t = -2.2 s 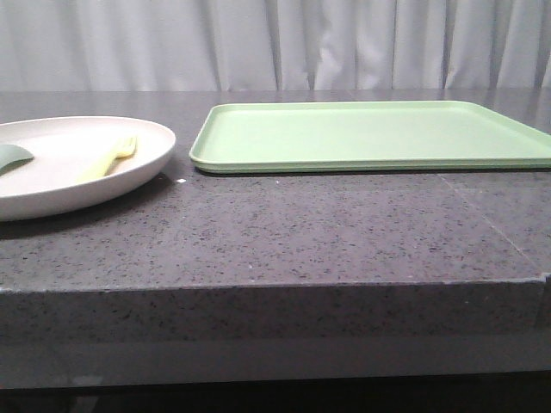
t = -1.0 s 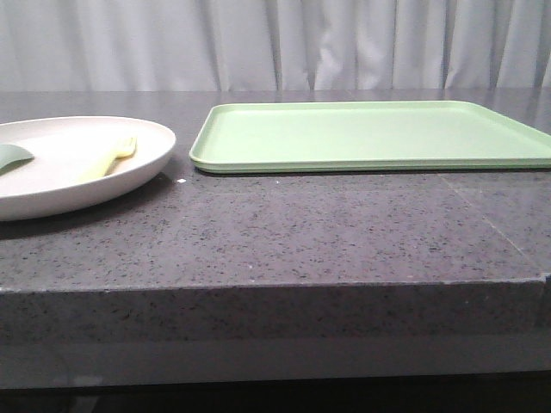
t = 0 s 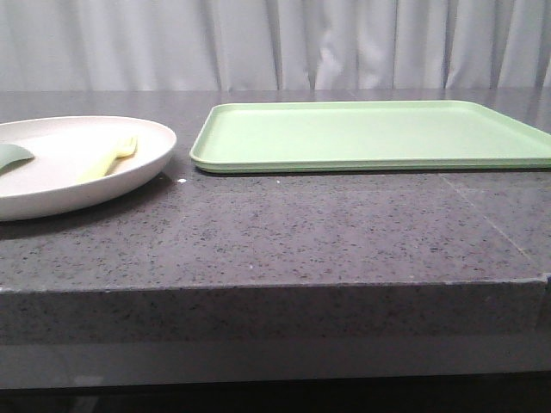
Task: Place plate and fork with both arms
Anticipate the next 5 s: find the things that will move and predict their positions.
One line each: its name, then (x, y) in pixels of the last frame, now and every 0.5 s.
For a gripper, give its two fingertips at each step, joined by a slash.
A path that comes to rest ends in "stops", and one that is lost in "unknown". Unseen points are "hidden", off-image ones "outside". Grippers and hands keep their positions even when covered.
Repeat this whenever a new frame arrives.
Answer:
pale pink plate: (59, 167) (59, 167) (59, 167) (59, 167) (59, 167) (59, 167) (49, 167) (45, 159) (92, 105) (249, 86) (367, 99)
yellow fork: (108, 159) (108, 159) (108, 159) (108, 159) (108, 159) (108, 159) (97, 160) (94, 158) (152, 108) (306, 88) (413, 97)
gray-green spoon: (7, 158) (7, 158) (7, 158) (7, 158) (7, 158) (7, 158) (4, 156) (3, 144) (46, 96) (197, 82) (314, 98)
robot's left gripper: outside outside outside outside outside outside outside outside outside (139, 36)/(141, 34) (285, 65)/(287, 63)

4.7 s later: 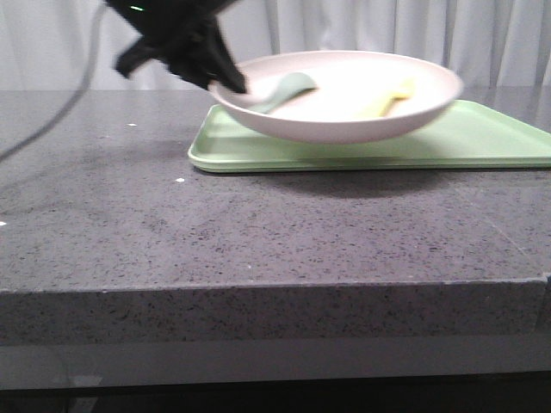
pale pink plate: (337, 96) (388, 101) (368, 114) (365, 119) (367, 121) stops
yellow fork: (387, 99) (430, 96) (407, 114) (402, 120) (404, 122) stops
gray-green spoon: (282, 93) (336, 101) (320, 111) (317, 115) (319, 117) stops
robot's left gripper: (228, 48)/(230, 46) (281, 69)/(283, 67) (263, 77)/(265, 76) (254, 72)/(276, 58) outside outside outside outside stops
robot's right gripper: outside outside outside outside outside outside outside outside (371, 72)/(425, 83) (366, 111)/(414, 119) (370, 116)/(409, 123)

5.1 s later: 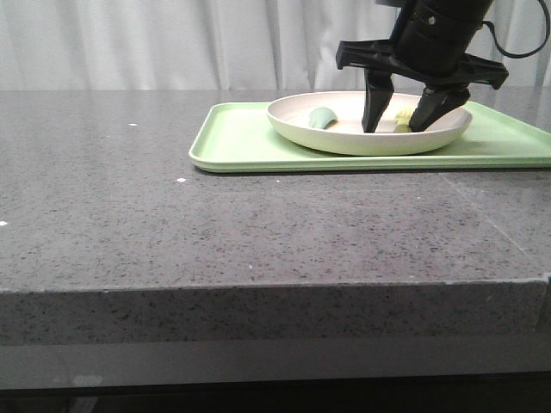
yellow fork: (405, 124) (393, 125) (403, 108) (419, 70) (490, 65) (506, 120) (507, 131) stops
robot's right gripper: (370, 116)/(409, 122) (384, 120)/(401, 122) (390, 120)/(408, 123) (402, 58)/(421, 62) (484, 58)/(503, 60) (491, 101)/(496, 102) (494, 103)/(496, 103) (526, 4)/(526, 4) outside outside outside

